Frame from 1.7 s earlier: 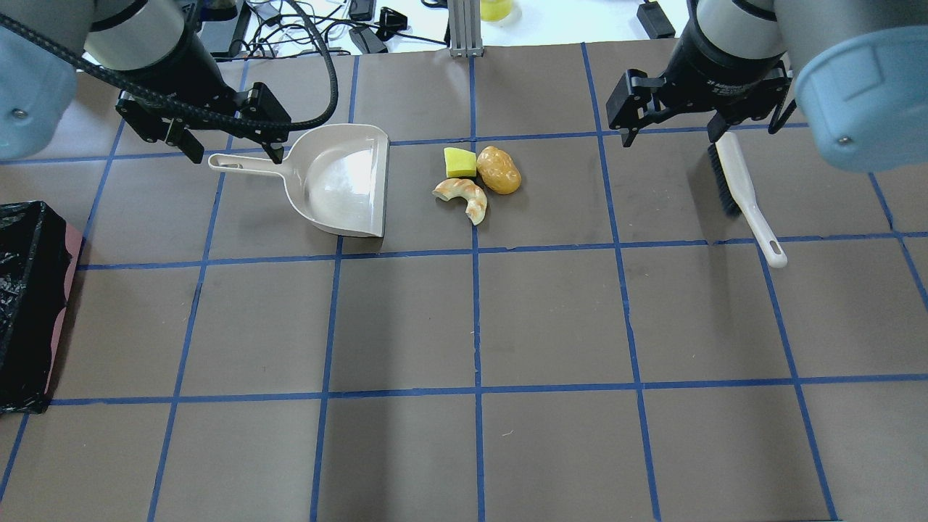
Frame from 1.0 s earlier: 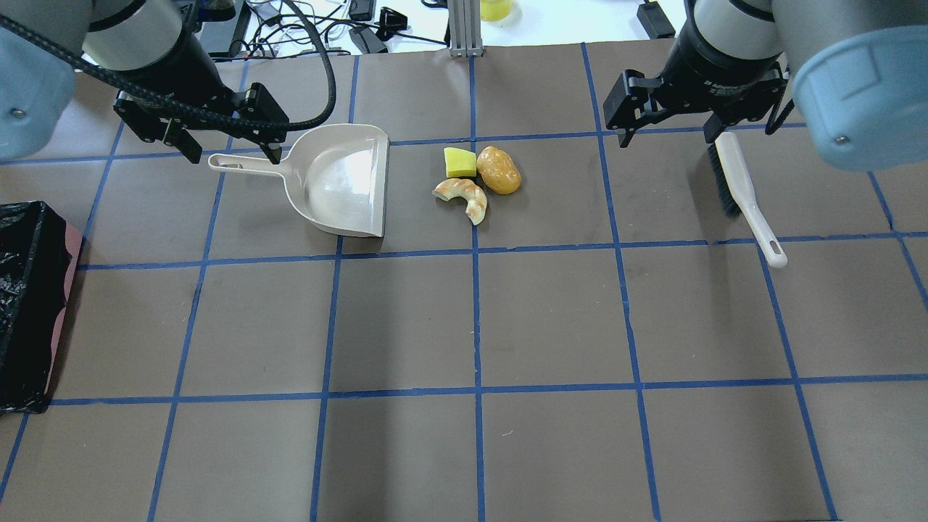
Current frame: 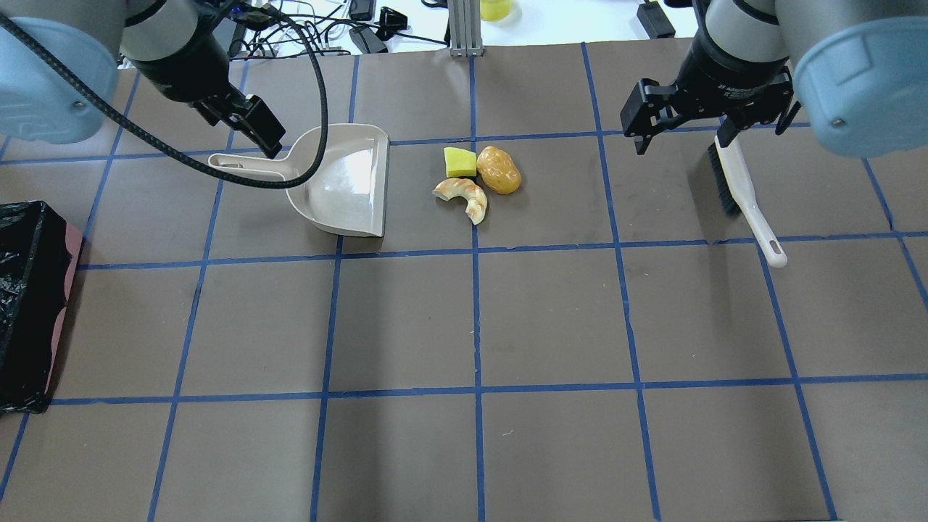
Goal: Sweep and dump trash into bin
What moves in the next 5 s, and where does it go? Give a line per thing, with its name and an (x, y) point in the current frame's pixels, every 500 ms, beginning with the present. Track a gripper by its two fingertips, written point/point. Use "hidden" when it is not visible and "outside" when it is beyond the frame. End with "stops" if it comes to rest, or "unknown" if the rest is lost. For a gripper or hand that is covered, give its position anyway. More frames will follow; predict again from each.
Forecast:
white hand brush with black bristles: (741, 193) (741, 193) (741, 193) (741, 193) (741, 193) (741, 193) (741, 193) (739, 188) (711, 172) (655, 164) (600, 174)
robot's left gripper: (231, 124)/(276, 159) (236, 121)/(254, 166) (254, 110)/(251, 156) (235, 124)/(230, 165) (233, 142)/(233, 180) (239, 152)/(240, 188) (243, 160)/(243, 190) (245, 168)/(245, 185) (247, 166)/(247, 180) (255, 162)/(255, 175) (257, 161)/(256, 175)
robot's right gripper: (663, 158)/(736, 150) (751, 206)/(813, 198) (747, 229)/(801, 219) (743, 238)/(795, 229) (745, 247)/(792, 240) (748, 255)/(782, 250) (756, 253)/(775, 250) (761, 249)/(776, 247) (733, 236)/(750, 234) (645, 222)/(663, 220) (564, 237)/(581, 237)

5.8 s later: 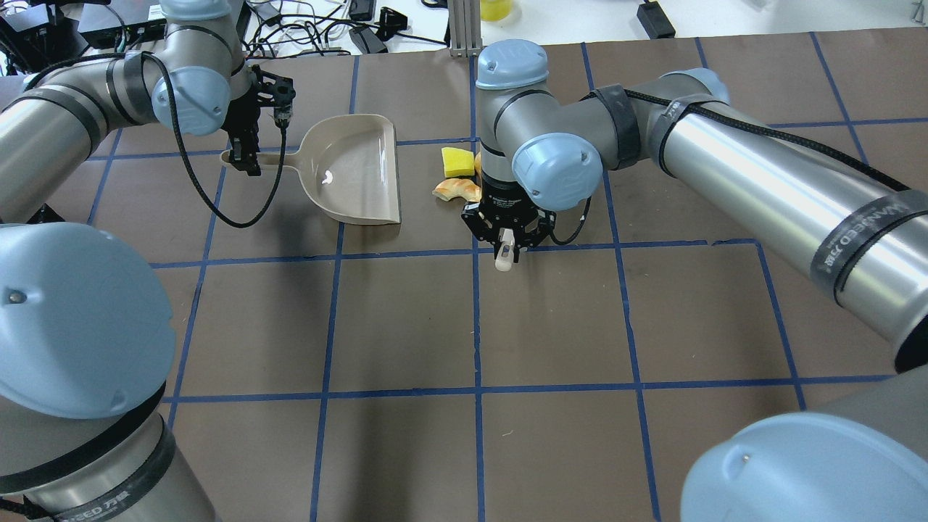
white hand brush with black bristles: (510, 191) (485, 196) (436, 200) (386, 203) (351, 203) (353, 193) (411, 154) (478, 111) (463, 110) (421, 133) (383, 152)
yellow sponge piece: (457, 162) (445, 158) hidden hidden (374, 135) (373, 136) (371, 139) (371, 139) (370, 140) (362, 141) (347, 141)
orange-brown potato: (494, 168) hidden hidden hidden hidden hidden hidden (405, 144) (402, 144) (389, 149) (358, 155)
croissant: (463, 197) (456, 198) hidden hidden hidden hidden (347, 186) (348, 186) (347, 186) (345, 186) (334, 188)
robot's right gripper: (501, 257)/(516, 259) (468, 261)/(483, 264) (425, 261)/(440, 264) (367, 269)/(382, 271) (333, 266)/(349, 268) (344, 266)/(360, 267) (427, 218)/(443, 217) (485, 178)/(501, 176) (478, 169)/(492, 167) (433, 196)/(447, 194) (383, 217)/(398, 217)

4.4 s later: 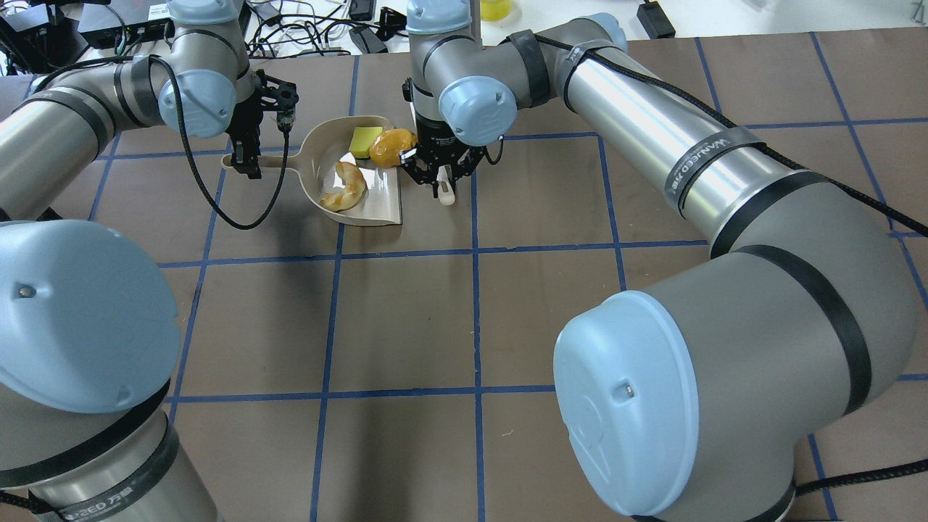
beige dustpan: (335, 168) (335, 170) (337, 170) (338, 170) (338, 170) (340, 169) (331, 162) (304, 150) (248, 155) (184, 166) (114, 184)
white hand brush with black bristles: (426, 130) (387, 150) (374, 157) (372, 162) (397, 160) (460, 129) (556, 115) (682, 134) (728, 156) (744, 169) (746, 173)
yellow sponge piece: (364, 141) (348, 141) hidden hidden (356, 136) (360, 133) (354, 126) (330, 114) (277, 116) (211, 128) (135, 150)
orange-brown potato: (393, 148) (362, 154) (354, 155) (353, 156) (363, 159) (365, 158) (358, 151) (333, 141) (275, 145) (206, 159) (128, 183)
croissant: (347, 186) (335, 188) (334, 188) (334, 188) (338, 188) (340, 187) (331, 181) (305, 172) (247, 179) (209, 184) hidden
robot's left gripper: (258, 166)/(257, 180) (257, 166)/(255, 180) (258, 166)/(257, 180) (260, 166)/(259, 179) (260, 165)/(259, 179) (263, 165)/(261, 178) (257, 161)/(256, 174) (226, 152)/(224, 166) (169, 154)/(165, 169) (96, 161)/(89, 177) outside
robot's right gripper: (439, 193)/(453, 191) (389, 215)/(404, 215) (353, 224)/(369, 225) (375, 225)/(391, 224) (398, 229)/(413, 228) (436, 208)/(451, 206) (547, 170)/(563, 171) (689, 190)/(705, 192) (754, 214)/(771, 213) (761, 230)/(777, 230) (765, 237)/(781, 236)

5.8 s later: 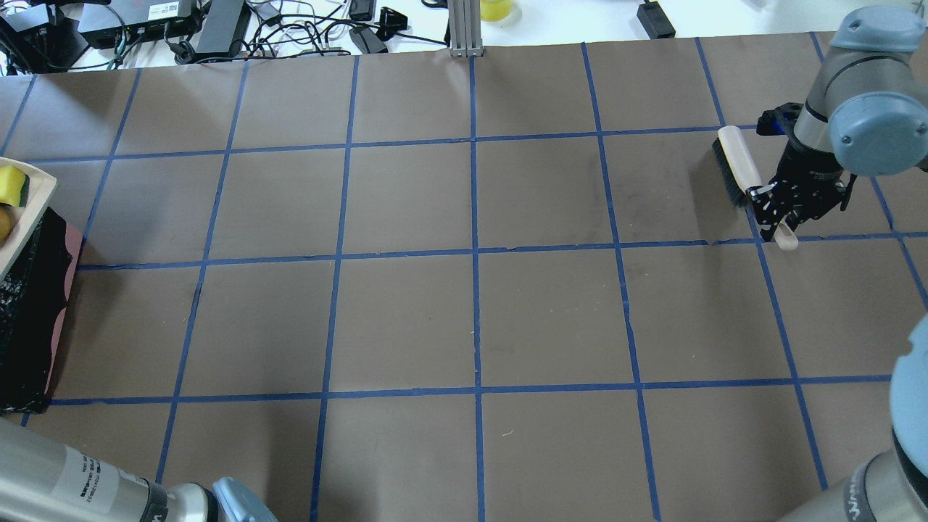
beige dustpan: (0, 212) (0, 226) (0, 240) (0, 249) (0, 252) hidden hidden hidden hidden hidden hidden
robot's right gripper: (765, 238)/(782, 237) (764, 240)/(781, 239) (763, 243)/(779, 242) (760, 245)/(778, 244) (758, 246)/(779, 244) (751, 243)/(789, 241) (749, 228)/(806, 226) (775, 180)/(842, 178) (821, 117)/(901, 114) (780, 95)/(863, 95) (655, 106)/(737, 102)

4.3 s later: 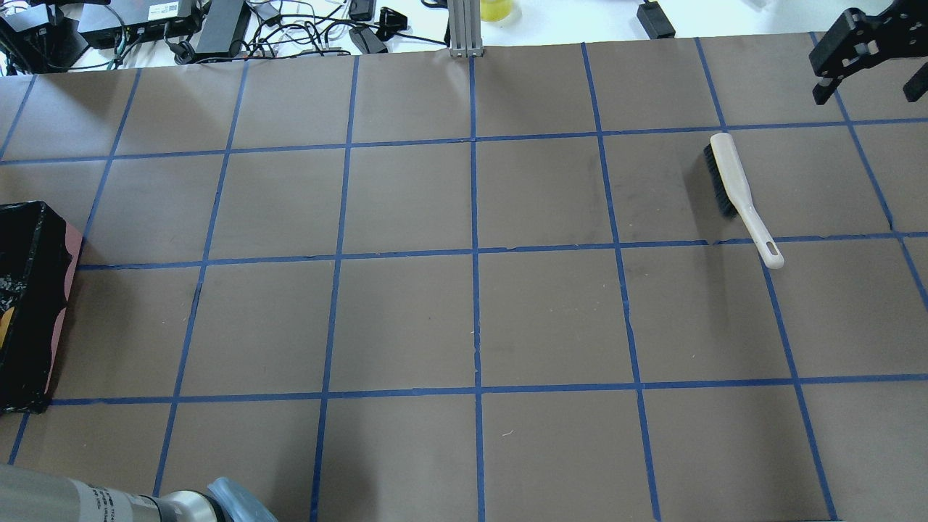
beige dustpan: hidden hidden hidden hidden hidden hidden hidden hidden hidden (51, 194) (188, 167)
robot's left gripper: outside outside outside outside outside outside outside outside outside outside (97, 116)/(87, 135)
robot's right gripper: (816, 99)/(899, 97) (697, 101)/(778, 99) (638, 109)/(720, 105) (629, 113)/(711, 110) (624, 114)/(705, 111) (636, 120)/(716, 108) (634, 134)/(713, 121) (633, 151)/(710, 138) stops

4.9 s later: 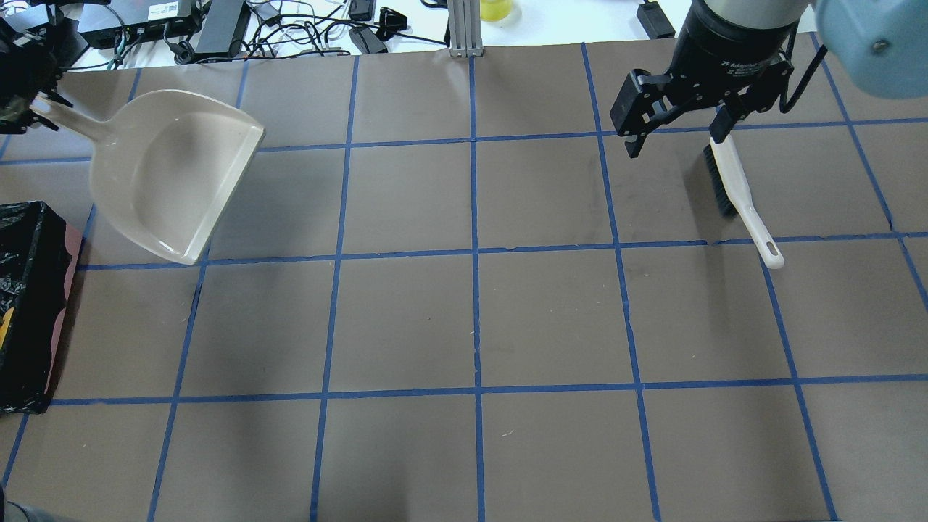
beige dustpan: (158, 170) (249, 160) (287, 155) (304, 159) (316, 167) (323, 173) stops
robot's left gripper: (63, 109)/(50, 127) (165, 135)/(159, 152) (213, 149)/(210, 164) (223, 161)/(222, 175) (239, 169)/(238, 183) (244, 174)/(243, 188) (243, 166)/(242, 189) (246, 143)/(243, 174) (227, 131)/(230, 166) (181, 124)/(208, 166) (143, 129)/(202, 160)

